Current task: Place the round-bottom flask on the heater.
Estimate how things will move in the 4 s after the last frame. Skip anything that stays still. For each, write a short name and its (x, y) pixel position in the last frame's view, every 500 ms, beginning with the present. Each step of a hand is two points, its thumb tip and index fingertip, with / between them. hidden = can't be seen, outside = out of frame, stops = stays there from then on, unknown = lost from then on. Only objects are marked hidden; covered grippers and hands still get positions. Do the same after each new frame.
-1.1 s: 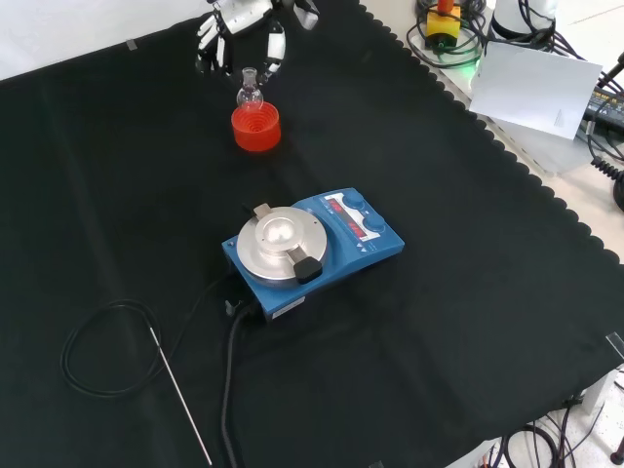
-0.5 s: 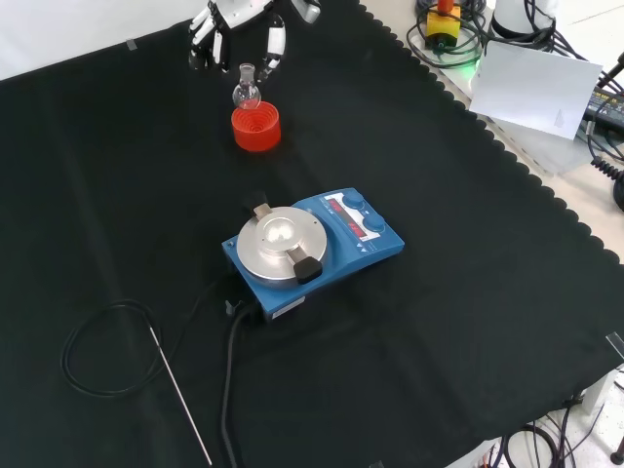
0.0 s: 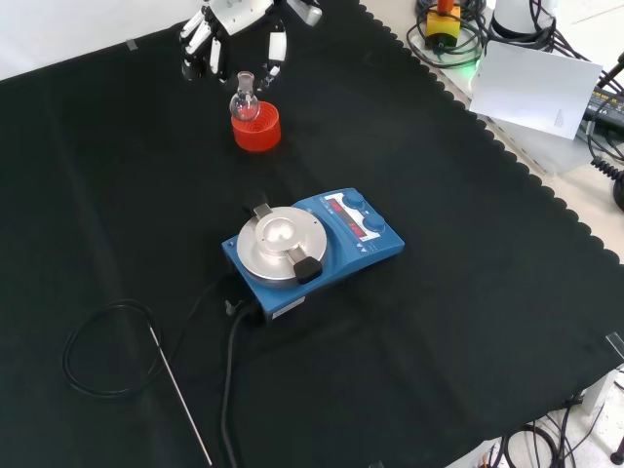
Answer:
clear glass round-bottom flask: (245, 100) (253, 125) (266, 156) (273, 173) (279, 190) (286, 208) (283, 213) (281, 219) (280, 222)
white and black robot hand: (257, 89)/(230, 86) (268, 111)/(238, 112) (282, 141)/(252, 143) (287, 159)/(258, 162) (293, 176)/(264, 180) (298, 193)/(270, 199) (296, 198)/(267, 205) (294, 203)/(265, 210) (293, 206)/(263, 214)

